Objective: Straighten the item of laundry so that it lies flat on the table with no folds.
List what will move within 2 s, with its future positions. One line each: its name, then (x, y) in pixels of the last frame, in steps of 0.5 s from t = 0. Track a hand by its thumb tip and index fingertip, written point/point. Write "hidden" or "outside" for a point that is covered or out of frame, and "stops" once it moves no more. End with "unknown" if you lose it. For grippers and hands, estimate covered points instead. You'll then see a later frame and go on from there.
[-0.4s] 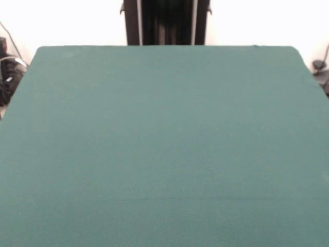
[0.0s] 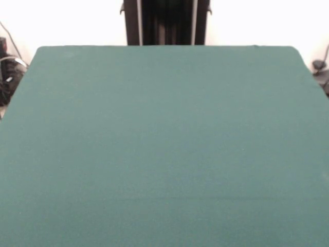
white paper sign with red lettering: hidden hidden (149, 97) (189, 108) (180, 121)
human hand: outside outside (27, 167)/(18, 165) (102, 157)/(77, 158) (90, 168)/(65, 168)

